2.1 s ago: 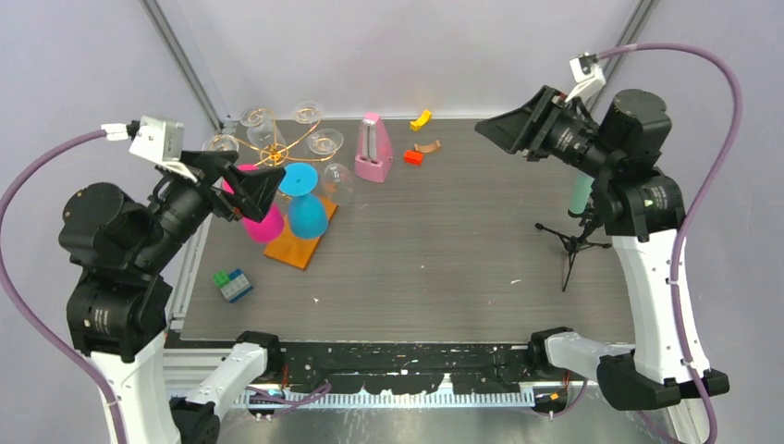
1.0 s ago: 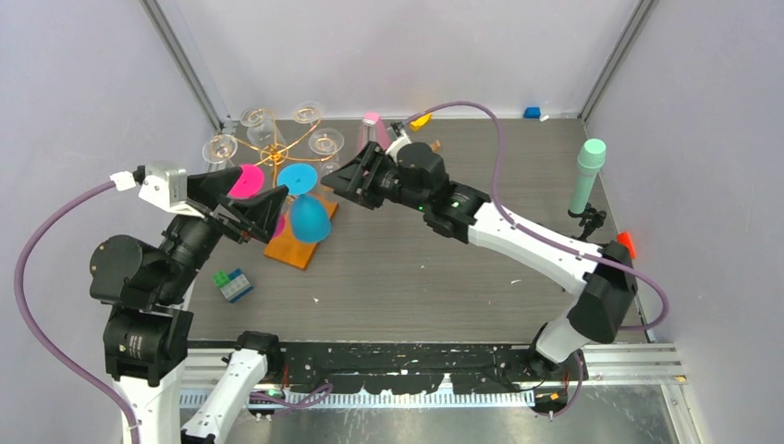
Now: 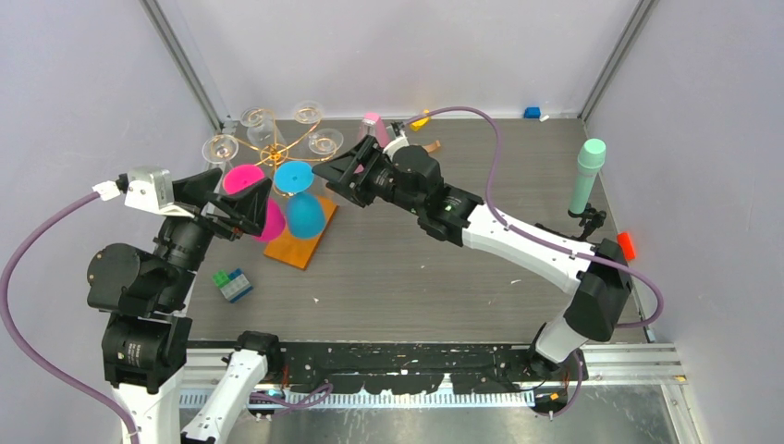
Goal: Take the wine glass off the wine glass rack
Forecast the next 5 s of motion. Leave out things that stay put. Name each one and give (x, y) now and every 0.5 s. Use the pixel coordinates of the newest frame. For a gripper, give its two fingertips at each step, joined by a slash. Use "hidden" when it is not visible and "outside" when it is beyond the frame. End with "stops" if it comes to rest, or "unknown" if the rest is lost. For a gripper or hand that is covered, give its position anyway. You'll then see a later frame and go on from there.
blue wine glass: (301, 202) (302, 201) (302, 200) (301, 201) (299, 208) (289, 203) (292, 193) (306, 186) (326, 192) (363, 196) (404, 183)
robot's left gripper: (223, 166)/(269, 174) (220, 166)/(267, 173) (219, 167)/(266, 174) (218, 169)/(265, 175) (215, 169)/(262, 174) (211, 169)/(259, 173) (208, 171)/(256, 173) (216, 169)/(263, 172) (248, 172)/(287, 171) (299, 184)/(322, 185) (334, 182)/(340, 168)
robot's right gripper: (315, 170)/(327, 183) (306, 175)/(316, 184) (306, 176)/(311, 181) (306, 177)/(306, 177) (301, 188)/(301, 188) (291, 176)/(291, 176) (288, 173)/(288, 173) (306, 163)/(306, 163) (330, 167)/(330, 167) (382, 181)/(382, 181) (438, 167)/(438, 167)

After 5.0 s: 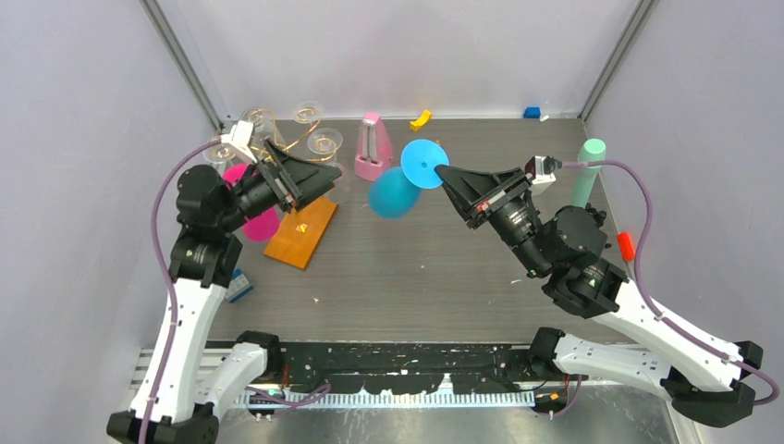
blue wine glass: (404, 183) (392, 168) (391, 169) (396, 177) (401, 186) (401, 190) stops
robot's left gripper: (333, 183)/(339, 169) (358, 164)/(353, 149) (352, 146)/(352, 146) (375, 140)/(376, 139) (420, 169)/(420, 169) (415, 181)/(416, 182) (417, 183)/(421, 185) (407, 163)/(435, 173) (349, 119)/(393, 132) (266, 127)/(307, 121) (260, 138)/(300, 132)
robot's right gripper: (437, 167)/(437, 167) (434, 157)/(434, 157) (444, 167)/(443, 168) (453, 198)/(456, 220) (470, 220)/(486, 239) (469, 225)/(485, 243) (472, 225)/(487, 243) (470, 226)/(486, 244) (436, 215)/(458, 234) (375, 146)/(387, 171) (338, 130)/(346, 149)

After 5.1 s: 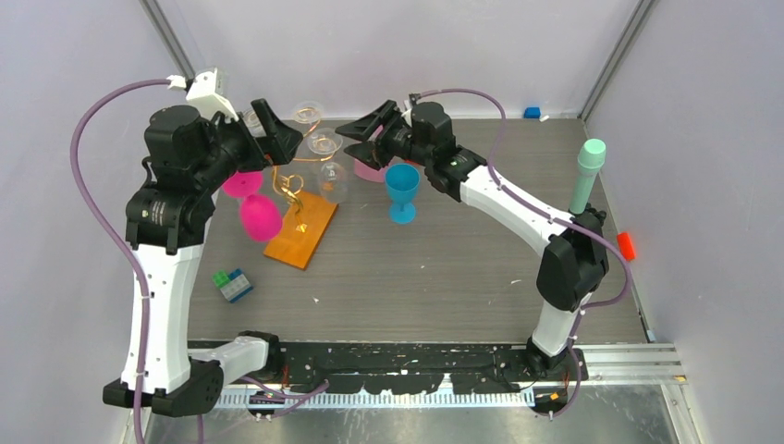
clear wine glass: (332, 169) (330, 169) (327, 172) (328, 173) (327, 173) (325, 159) (322, 145) (344, 144) (355, 151) (361, 170) (362, 193)
robot's left gripper: (260, 139)/(300, 133) (261, 143)/(301, 137) (262, 144)/(301, 138) (258, 146)/(298, 140) (256, 146)/(296, 140) (253, 147)/(294, 140) (252, 147)/(293, 141) (254, 149)/(295, 143) (278, 143)/(314, 143) (317, 150)/(340, 166) (361, 178)/(370, 195)
robot's right gripper: (338, 132)/(345, 149) (333, 139)/(336, 144) (333, 140)/(334, 140) (335, 141)/(335, 141) (325, 147)/(326, 148) (317, 142)/(317, 142) (323, 120)/(323, 120) (344, 115)/(344, 115) (364, 115)/(365, 115) (375, 140)/(375, 140) (389, 165)/(389, 166)

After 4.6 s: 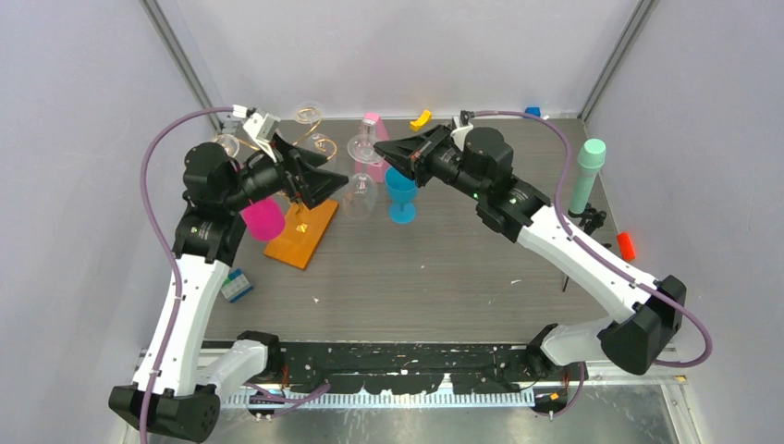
clear wine glass: (361, 180) (362, 198) (361, 212) (358, 208) (351, 177) (338, 155) (328, 138) (328, 137) (329, 138) (344, 137) (403, 135)
robot's left gripper: (327, 158)/(347, 176) (368, 182)/(375, 196) (376, 196)/(378, 202) (377, 198)/(378, 199) (354, 140)/(355, 140) (318, 109)/(319, 108) (318, 112)/(318, 111) (320, 112)/(320, 111) (318, 113)/(318, 111) (327, 125)/(330, 110) (331, 119)/(347, 113)
robot's right gripper: (377, 147)/(377, 148) (388, 168)/(388, 168) (385, 171)/(385, 172) (384, 162)/(382, 181) (412, 161)/(412, 186) (373, 184)/(374, 196) (365, 166)/(367, 172) (356, 153)/(357, 158) (353, 151)/(353, 151) (359, 149)/(359, 150) (409, 130)/(411, 130)

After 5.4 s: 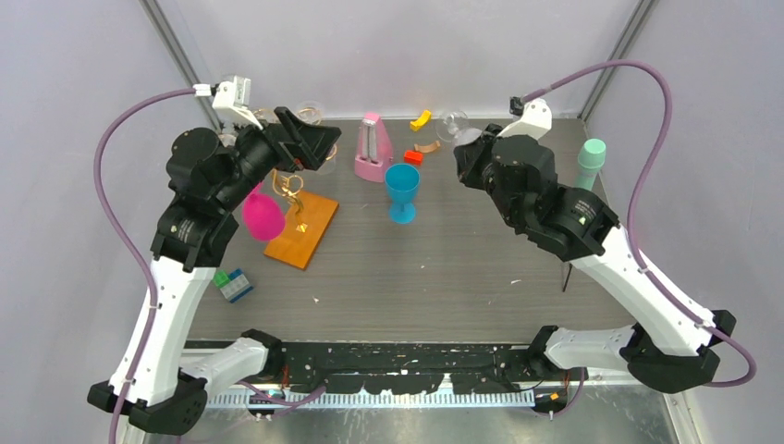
clear wine glass: (470, 145) (457, 186) (447, 194) (443, 194) stops
robot's left gripper: (304, 127)/(338, 127) (293, 139)/(331, 140) (293, 141)/(331, 142) (294, 142)/(331, 141) (297, 134)/(334, 133) (299, 118)/(336, 112) (283, 114)/(309, 100) (283, 114)/(301, 100) (294, 112)/(300, 106) (293, 105)/(294, 104) (290, 104)/(290, 102)
robot's right gripper: (461, 149)/(463, 150) (449, 195)/(451, 195) (439, 206)/(441, 206) (438, 192)/(440, 192) (430, 175)/(444, 174) (425, 165)/(439, 166) (428, 162)/(438, 164) (431, 165)/(440, 167) stops

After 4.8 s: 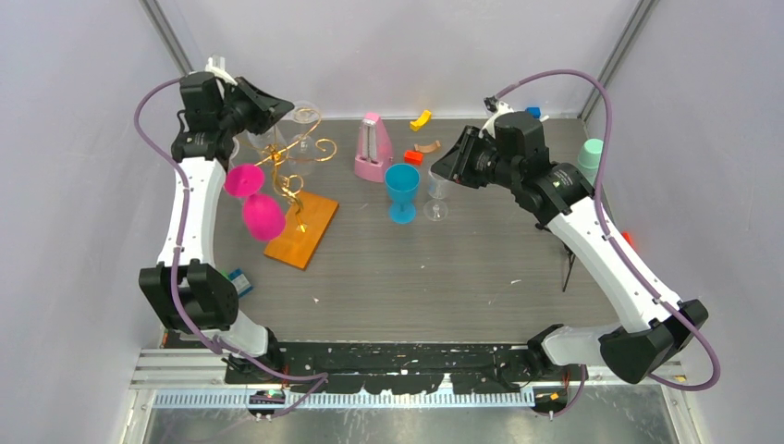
clear wine glass: (304, 140) (302, 134) (301, 132) (302, 133) (302, 134) (302, 136) (297, 131) (295, 124) (301, 111) (340, 106) (361, 127)
robot's left gripper: (290, 106)/(290, 105) (292, 99)/(292, 98) (294, 97)/(294, 96) (298, 100)/(298, 99) (302, 102)/(302, 101) (294, 103)/(295, 102) (283, 97)/(283, 96) (274, 85)/(274, 85) (283, 76)/(283, 75) (325, 68)/(325, 67) (345, 89)/(345, 89)
robot's right gripper: (434, 168)/(441, 170) (434, 169)/(440, 171) (434, 170)/(440, 172) (433, 170)/(440, 172) (434, 170)/(440, 172) (434, 170)/(440, 172) (434, 170)/(441, 173) (435, 170)/(442, 172) (437, 170)/(443, 173) (433, 169)/(449, 174) (415, 153)/(430, 154)

